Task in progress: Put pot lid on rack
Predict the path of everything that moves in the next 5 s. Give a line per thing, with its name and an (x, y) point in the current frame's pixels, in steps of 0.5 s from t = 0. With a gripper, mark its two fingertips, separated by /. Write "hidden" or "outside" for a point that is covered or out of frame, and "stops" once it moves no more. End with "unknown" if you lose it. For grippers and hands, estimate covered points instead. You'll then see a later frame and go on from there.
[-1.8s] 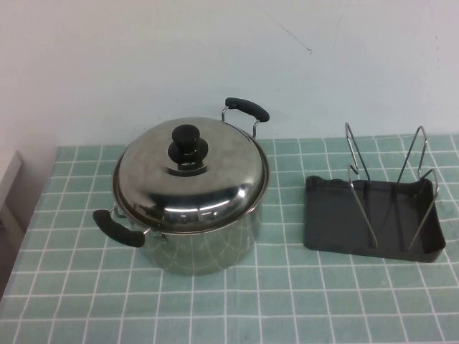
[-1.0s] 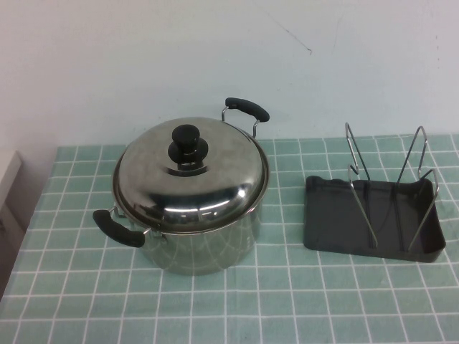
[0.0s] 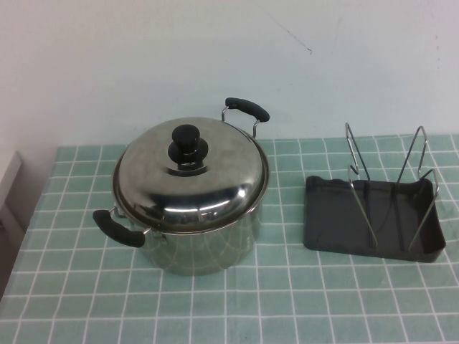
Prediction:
steel pot lid with black knob: (190, 173) (190, 173) (190, 173) (190, 173) (190, 173) (191, 173) (195, 165) (272, 101) (397, 94) (455, 127) hidden
robot's left gripper: outside outside outside (122, 59)/(159, 73) (176, 110)/(216, 124) (172, 131)/(205, 137) (188, 120)/(207, 128) (202, 28)/(223, 33) outside outside outside

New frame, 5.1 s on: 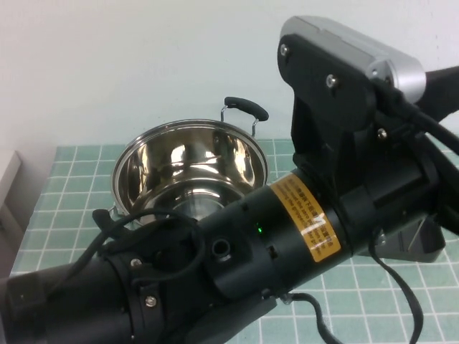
steel pot lid with black knob: hidden (450, 133) (416, 139) (382, 146) (389, 158) stops
robot's left gripper: outside (330, 159)/(334, 161) (272, 199)/(272, 199) (280, 201)/(280, 201) (268, 210)/(269, 210) (105, 214)/(105, 214) outside outside (1, 321)/(1, 321) outside outside
robot's right gripper: outside (452, 132)/(455, 131) (368, 120)/(370, 120) (363, 146)/(366, 146) (389, 130)/(412, 131) (453, 142)/(454, 142) outside outside outside stops

